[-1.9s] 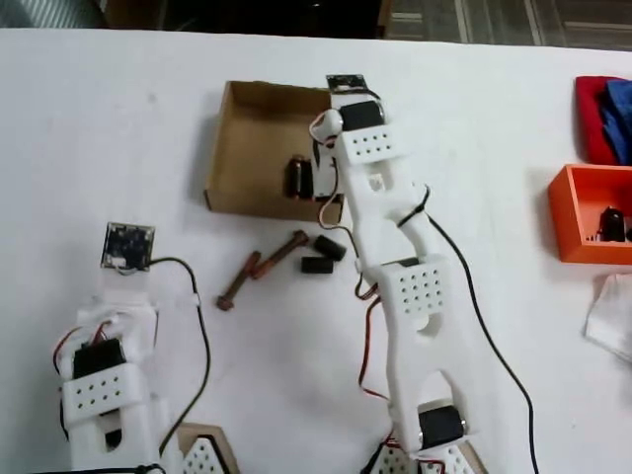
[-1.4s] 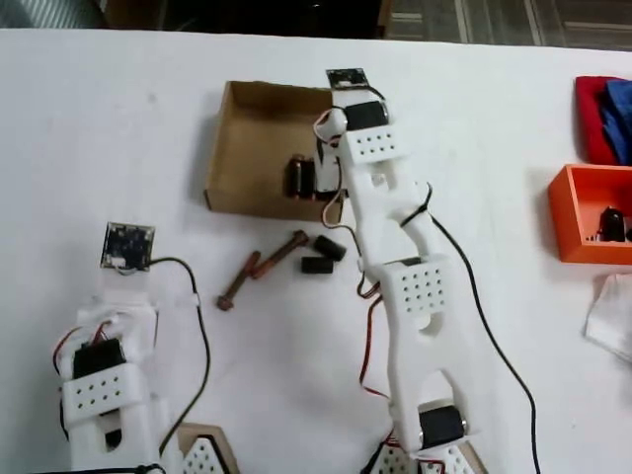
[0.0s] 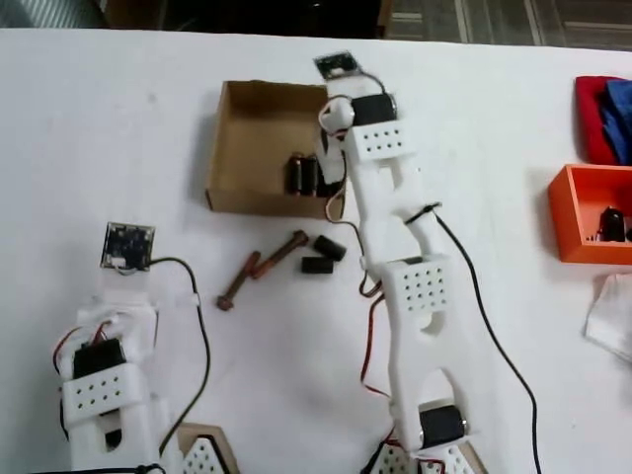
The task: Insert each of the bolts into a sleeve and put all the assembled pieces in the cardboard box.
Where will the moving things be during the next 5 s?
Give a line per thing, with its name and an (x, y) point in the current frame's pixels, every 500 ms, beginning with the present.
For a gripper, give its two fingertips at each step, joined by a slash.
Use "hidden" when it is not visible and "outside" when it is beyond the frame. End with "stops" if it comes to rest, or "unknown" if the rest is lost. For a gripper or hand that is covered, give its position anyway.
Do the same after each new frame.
copper-colored bolt: (238, 280) (238, 280) (238, 280) (238, 280) (238, 280) (238, 280) (238, 280) (238, 280) (238, 280) (223, 273) (204, 265)
black sleeve: (317, 265) hidden hidden hidden hidden hidden hidden hidden (429, 258) stops
left gripper: (128, 314)/(136, 314) (128, 314)/(136, 314) (128, 314)/(136, 314) (128, 314)/(136, 314) (128, 314)/(136, 314) (128, 314)/(136, 314) (128, 314)/(136, 314) (161, 301)/(173, 305) (202, 285)/(220, 294) (199, 275)/(216, 285) (184, 267)/(199, 276)
right gripper: (328, 182)/(343, 177) (322, 218)/(336, 205) (316, 254)/(329, 234) (312, 277)/(324, 251) (313, 278)/(321, 251) (315, 274)/(320, 256) (317, 274)/(326, 260) (358, 269)/(372, 261) (409, 262)/(427, 261) (420, 261)/(438, 261) (420, 261)/(438, 261)

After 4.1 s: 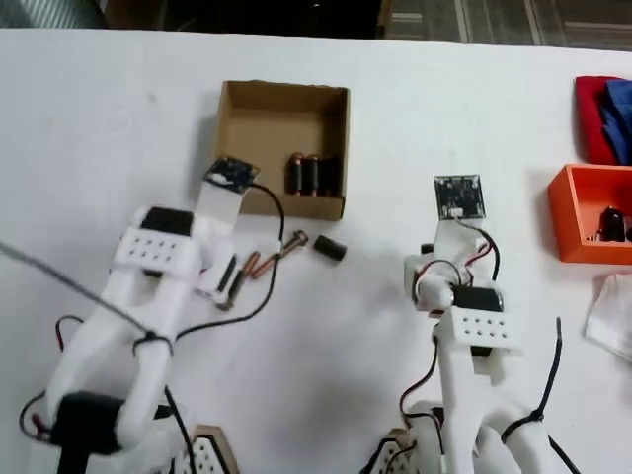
copper-colored bolt: (238, 280) (219, 272) (201, 263) (184, 258) (175, 271) (166, 283) (165, 287) (165, 288) (166, 289) (154, 262) hidden
left gripper: (210, 281)/(229, 292) (196, 273)/(212, 283) (181, 265)/(195, 275) (168, 260)/(180, 270) (159, 269)/(170, 279) (151, 278)/(161, 289) (151, 278)/(163, 288) (153, 277)/(168, 284) (155, 276)/(173, 279) (147, 260)/(162, 260) (142, 249)/(156, 252)

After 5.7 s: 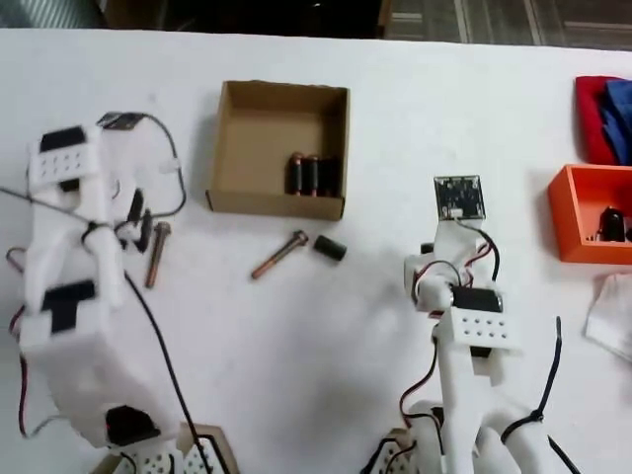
copper-colored bolt: (157, 255) (157, 255) (157, 255) (157, 255) (156, 255) (150, 251) (140, 238) hidden (216, 184) (252, 157) (312, 112)
black sleeve: (429, 258) (429, 258) (429, 258) (429, 258) (429, 257) (426, 249) (397, 230) (380, 217) (370, 191) (366, 178) (366, 176)
left gripper: (125, 244)/(142, 248) (130, 255)/(151, 257) (145, 243)/(172, 246) (147, 240)/(174, 243) (148, 239)/(173, 243) (146, 236)/(159, 238) (135, 219)/(149, 221) (136, 217)/(151, 220) (174, 183)/(193, 188) (227, 137)/(250, 143) (283, 87)/(309, 93)
right gripper: (420, 261)/(438, 261) (420, 261)/(438, 261) (420, 261)/(438, 261) (420, 261)/(438, 261) (420, 260)/(439, 260) (416, 251)/(436, 251) (384, 231)/(407, 227) (368, 218)/(391, 213) (356, 191)/(381, 187) (353, 177)/(378, 174) (353, 175)/(378, 172)

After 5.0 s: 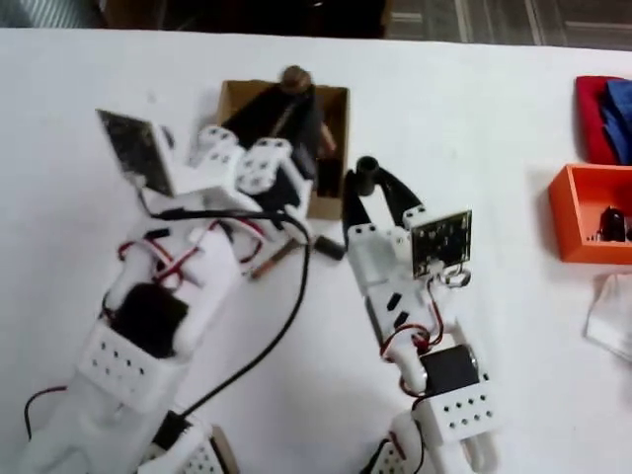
copper-colored bolt: (312, 112) (354, 136) (357, 115) (363, 119) (362, 137) (359, 159) (361, 175) (363, 192) (364, 168) (343, 150) hidden
black sleeve: (366, 176) (366, 176) (366, 176) (366, 176) (365, 178) (363, 182) (363, 189) (363, 196) (362, 167) hidden hidden
left gripper: (283, 87)/(309, 93) (334, 108)/(357, 114) (337, 84)/(361, 91) (348, 88)/(371, 95) (349, 109)/(371, 115) (346, 132)/(367, 139) (318, 134)/(350, 142) (289, 135)/(332, 145) (197, 181)/(232, 187) (107, 273)/(122, 273) (101, 309)/(110, 309)
right gripper: (353, 175)/(378, 172) (353, 175)/(378, 172) (353, 175)/(378, 172) (353, 175)/(378, 172) (352, 177)/(377, 173) (351, 179)/(375, 174) (350, 186)/(375, 181) (350, 194)/(375, 188) (348, 167)/(373, 162) (329, 145)/(352, 142) (301, 158)/(321, 156)

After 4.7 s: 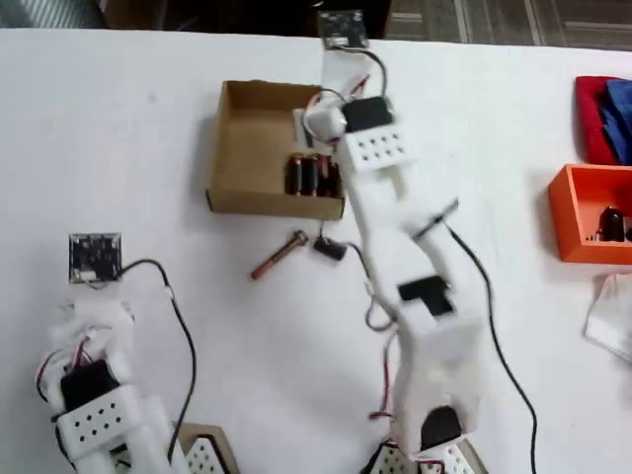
copper-colored bolt: (330, 161) hidden hidden hidden hidden hidden hidden (278, 174) stops
right gripper: (318, 151)/(338, 148) (289, 162)/(309, 161) (278, 171)/(297, 172) (271, 176)/(290, 177) (270, 177)/(289, 178) (270, 175)/(291, 176) (270, 172)/(293, 173) (276, 164)/(301, 164) (292, 150)/(317, 148) (311, 179)/(333, 170) (320, 240)/(336, 221)

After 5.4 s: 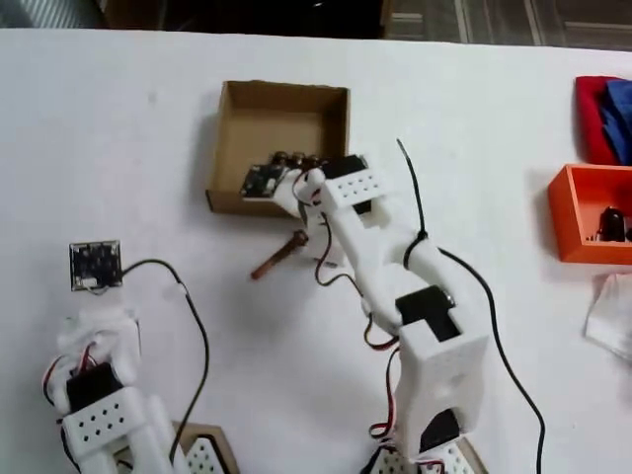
left gripper: (103, 312)/(112, 312) (103, 312)/(112, 312) (103, 312)/(112, 312) (113, 301)/(124, 302) (188, 268)/(204, 274) (256, 239)/(275, 249) (270, 237)/(287, 249) (277, 239)/(294, 253) (282, 239)/(303, 255) (284, 241)/(300, 256) (286, 243)/(299, 258)
right gripper: (324, 261)/(335, 237) (324, 260)/(335, 237) (325, 257)/(334, 239) (341, 253)/(353, 239) (411, 241)/(431, 232) (459, 253)/(481, 247) (461, 261)/(483, 255) stops

